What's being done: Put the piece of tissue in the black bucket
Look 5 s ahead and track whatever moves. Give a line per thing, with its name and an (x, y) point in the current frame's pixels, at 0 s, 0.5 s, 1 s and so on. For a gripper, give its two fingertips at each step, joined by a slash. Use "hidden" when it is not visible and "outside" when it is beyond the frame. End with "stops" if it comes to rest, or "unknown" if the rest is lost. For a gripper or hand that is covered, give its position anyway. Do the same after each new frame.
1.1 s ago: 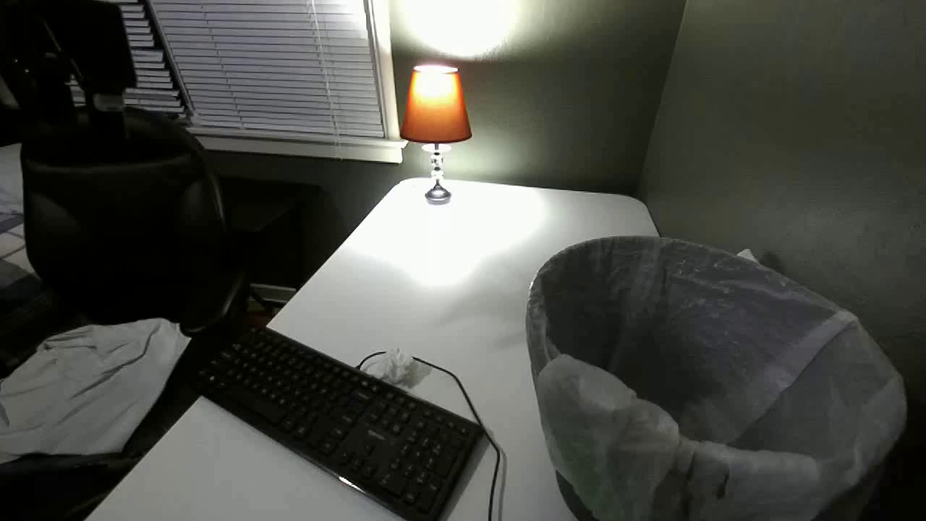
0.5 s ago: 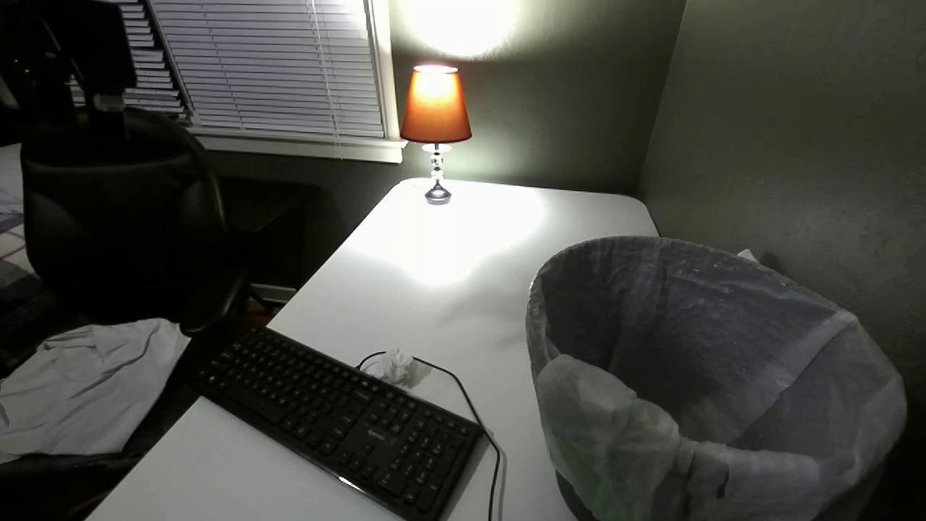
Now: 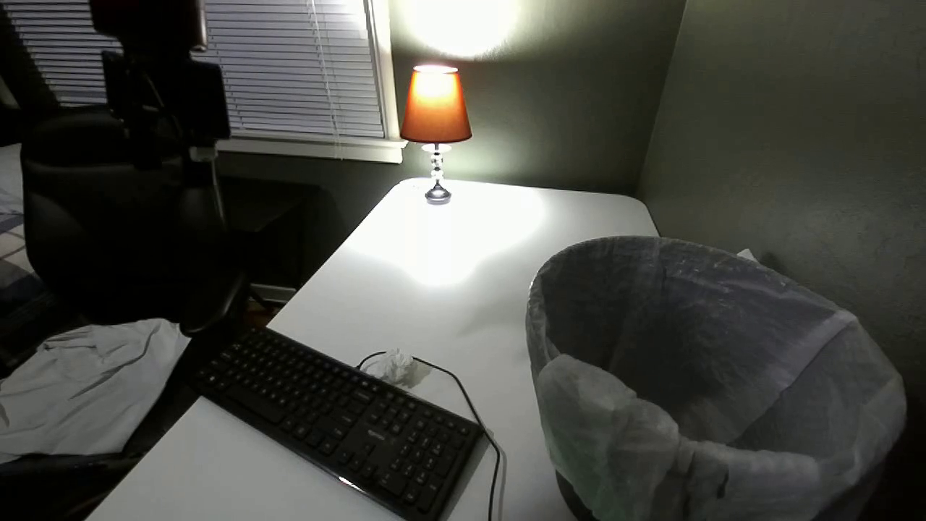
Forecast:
crumpled white tissue: (395, 368) (395, 368) (395, 368) (395, 368) (395, 368) (395, 368) (395, 368) (389, 355) (382, 340) (378, 309) (388, 209)
gripper: (195, 186)/(147, 168) (302, 249)/(246, 241) (344, 302)/(288, 287) (348, 304)/(295, 286) (369, 359)/(324, 331) (400, 368)/(359, 340) (412, 373)/(373, 347) (410, 376)/(390, 363) (400, 370)/(395, 367) (374, 315)/(371, 311) (381, 213)/(379, 209)

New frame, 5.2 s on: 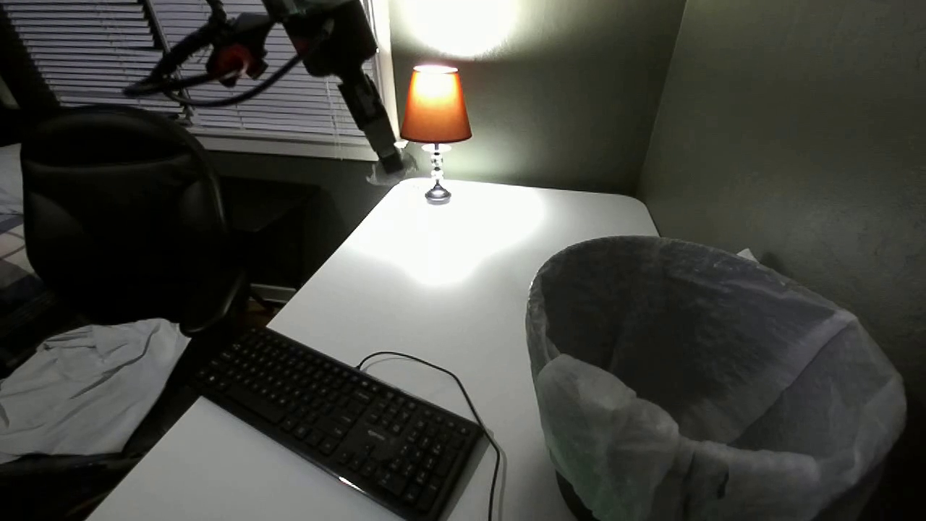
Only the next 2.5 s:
crumpled white tissue: (392, 169) (433, 105) (495, 101) hidden hidden hidden
gripper: (395, 170)/(393, 167) (431, 108)/(430, 103) (495, 105)/(494, 100) (626, 101)/(624, 90) (655, 116)/(656, 77) (583, 145)/(593, 111)

